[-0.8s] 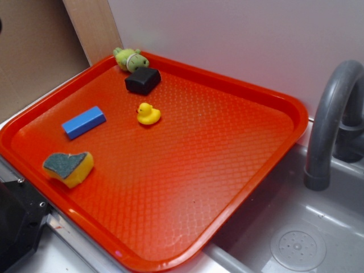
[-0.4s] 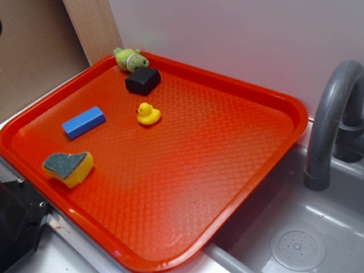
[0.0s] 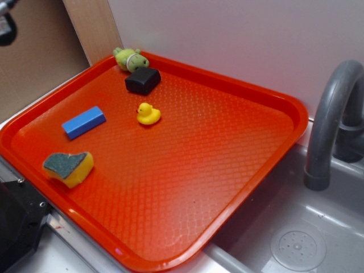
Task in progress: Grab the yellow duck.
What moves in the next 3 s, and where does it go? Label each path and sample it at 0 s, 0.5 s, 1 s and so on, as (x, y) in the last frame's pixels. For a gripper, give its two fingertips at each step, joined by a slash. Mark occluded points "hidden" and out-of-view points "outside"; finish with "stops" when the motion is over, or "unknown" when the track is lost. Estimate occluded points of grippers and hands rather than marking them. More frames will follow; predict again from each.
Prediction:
yellow rubber duck: (148, 114) (148, 114) (148, 114) (148, 113) (149, 113) (118, 69) (87, 25)
robot's right gripper: outside/(21, 34) (70, 33)/(101, 41) (118, 74)/(148, 87) (137, 103)/(164, 117) (147, 108)/(167, 118) (129, 88)/(148, 98) (92, 27)/(113, 32)

